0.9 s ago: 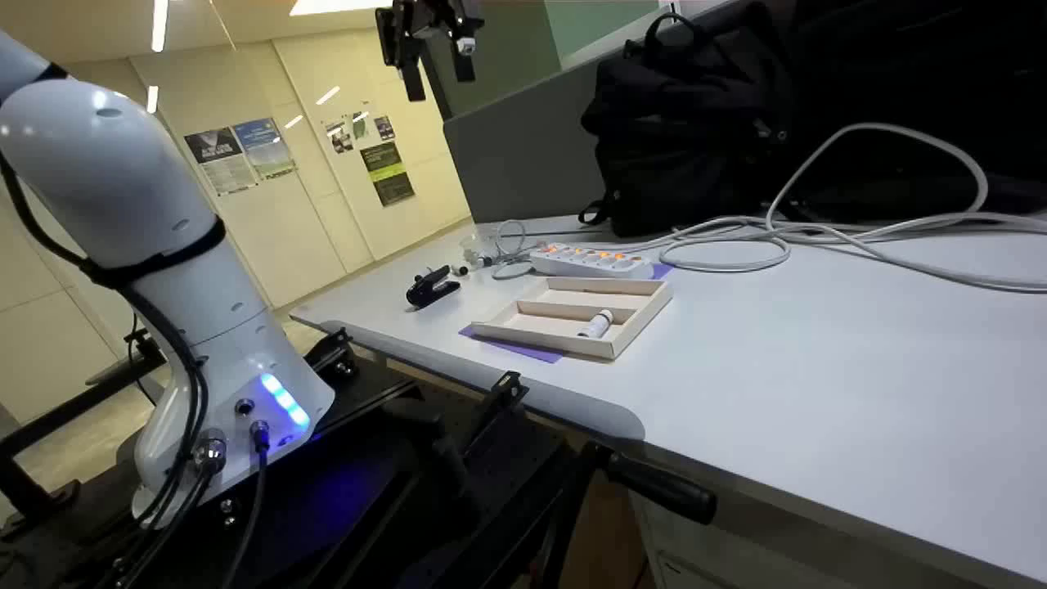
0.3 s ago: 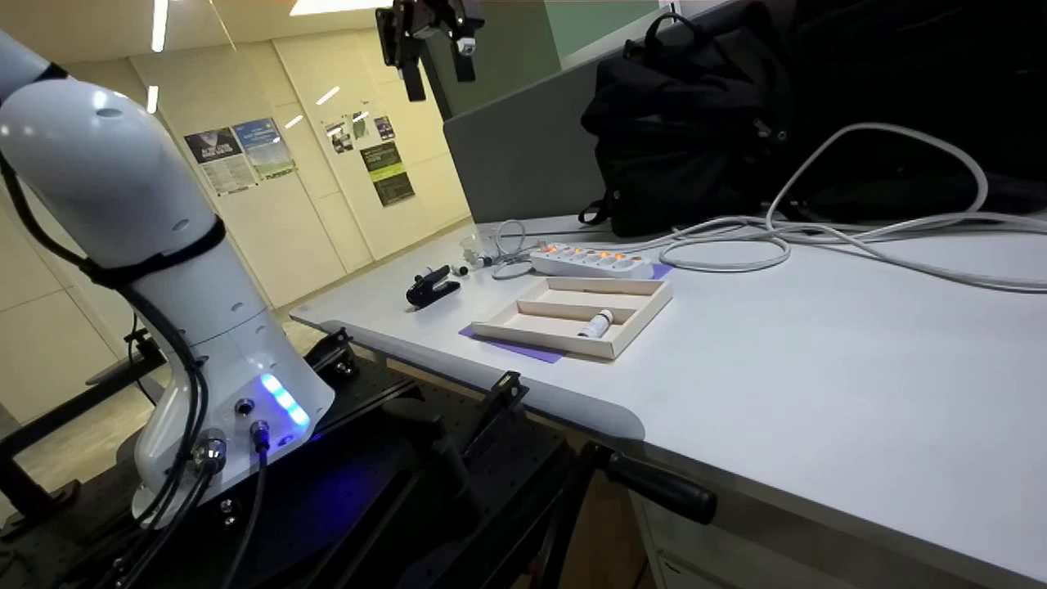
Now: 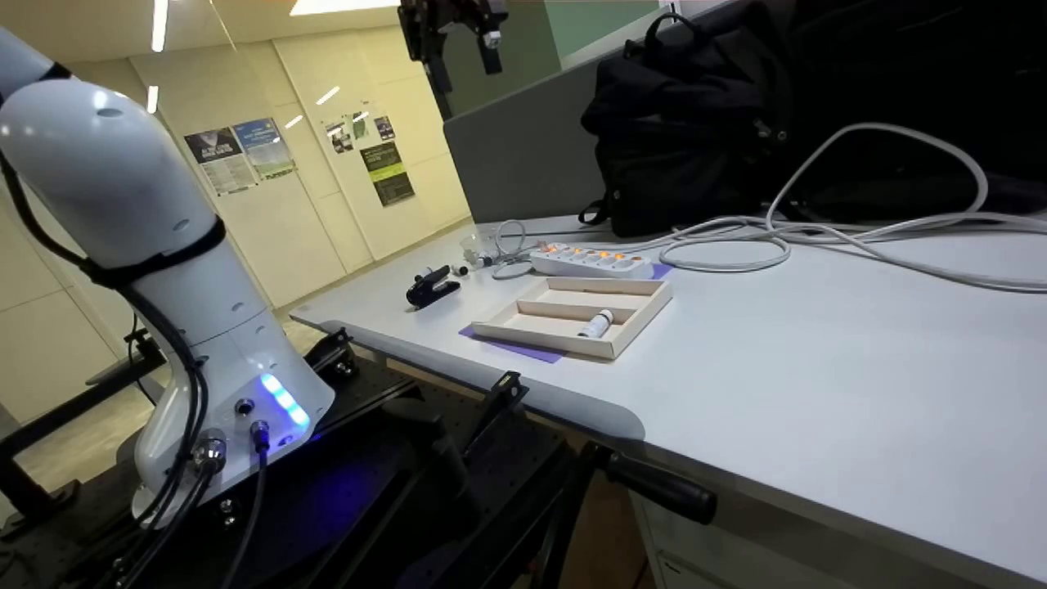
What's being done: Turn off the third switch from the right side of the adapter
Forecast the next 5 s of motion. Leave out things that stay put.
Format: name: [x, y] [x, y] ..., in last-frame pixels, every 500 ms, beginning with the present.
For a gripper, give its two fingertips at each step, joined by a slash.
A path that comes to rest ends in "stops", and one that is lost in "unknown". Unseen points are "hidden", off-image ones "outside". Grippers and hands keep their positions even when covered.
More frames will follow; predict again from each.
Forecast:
gripper: [497, 72]/[451, 91] [580, 84]/[548, 92] [605, 141]/[598, 142] [604, 147]/[604, 147] [611, 174]/[611, 174] [609, 230]/[608, 230] [611, 243]/[611, 243] [607, 246]/[607, 246] stops

